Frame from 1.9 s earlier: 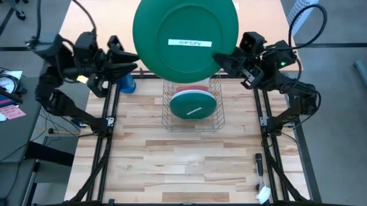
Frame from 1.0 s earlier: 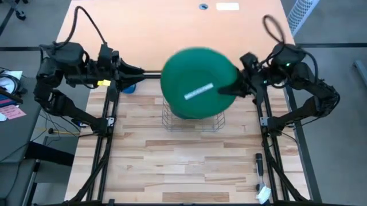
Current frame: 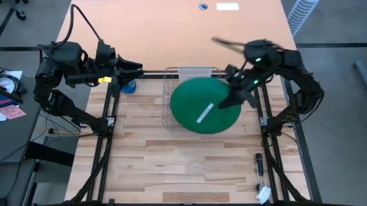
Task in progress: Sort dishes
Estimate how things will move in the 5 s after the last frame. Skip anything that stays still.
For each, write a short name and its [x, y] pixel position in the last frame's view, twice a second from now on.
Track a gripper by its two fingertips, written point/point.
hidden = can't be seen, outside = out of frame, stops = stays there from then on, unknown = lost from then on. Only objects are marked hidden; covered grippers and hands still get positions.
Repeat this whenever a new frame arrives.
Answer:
green plate with white label: [206, 106] [200, 110] [197, 111] [195, 111] [193, 111] [195, 113] [195, 118] stops
right gripper: [218, 108]/[218, 107] [208, 115]/[208, 114] [204, 116]/[204, 114] [201, 116]/[201, 114] [199, 116]/[199, 113] [199, 117]/[200, 115] stops

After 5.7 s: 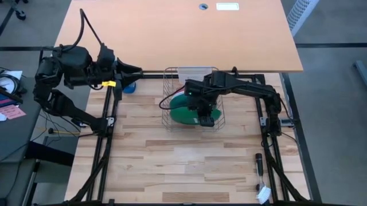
left gripper: [143, 74]/[142, 69] [143, 74]/[142, 69] [143, 75]/[142, 70] [143, 77]/[142, 72] [143, 78]/[142, 73] [142, 82]/[141, 76] [142, 83]/[141, 77] [142, 83]/[140, 77] [144, 83]/[142, 77] [152, 83]/[150, 80] [160, 83]/[159, 82]
right gripper: [200, 119]/[200, 117] [198, 120]/[198, 118] [197, 121]/[197, 119] [197, 119]/[197, 117] [198, 117]/[198, 115] [197, 117]/[197, 114] [196, 117]/[197, 112] [199, 114]/[199, 106] [202, 108]/[202, 99] [205, 102]/[205, 93] [211, 95]/[211, 88]

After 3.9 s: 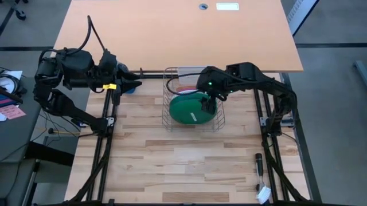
left gripper: [142, 83]/[140, 77] [150, 83]/[149, 79] [158, 84]/[157, 82] [166, 83]/[165, 81] [173, 82]/[173, 80] [178, 82]/[177, 81] [170, 90]/[170, 88] [162, 98]/[162, 96] [156, 104]/[156, 102] [151, 107]/[151, 106] [149, 110]/[149, 109]
right gripper: [202, 110]/[202, 100] [204, 103]/[205, 94] [207, 96]/[208, 88] [226, 92]/[226, 86] [244, 87]/[244, 84] [257, 87]/[257, 85] [246, 104]/[246, 103] [235, 122]/[235, 120] [226, 131]/[226, 130] [220, 130]/[220, 129] [219, 130]/[219, 129]

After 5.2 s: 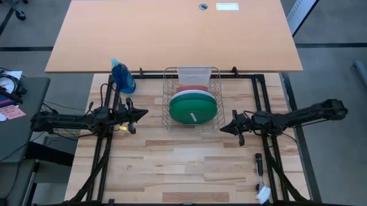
left gripper: [149, 112]/[149, 110] [146, 111]/[146, 110] [144, 110]/[144, 109] [144, 115]/[144, 114] [144, 115]/[144, 114] [144, 114]/[144, 112] [144, 114]/[144, 113] [145, 116]/[145, 114] [145, 118]/[145, 116] [145, 120]/[145, 118] [145, 122]/[145, 120]
right gripper: [220, 130]/[220, 129] [223, 131]/[223, 130] [227, 128]/[227, 127] [229, 122]/[229, 121] [230, 123]/[230, 122] [230, 127]/[230, 126] [230, 125]/[230, 124] [230, 122]/[230, 121] stops

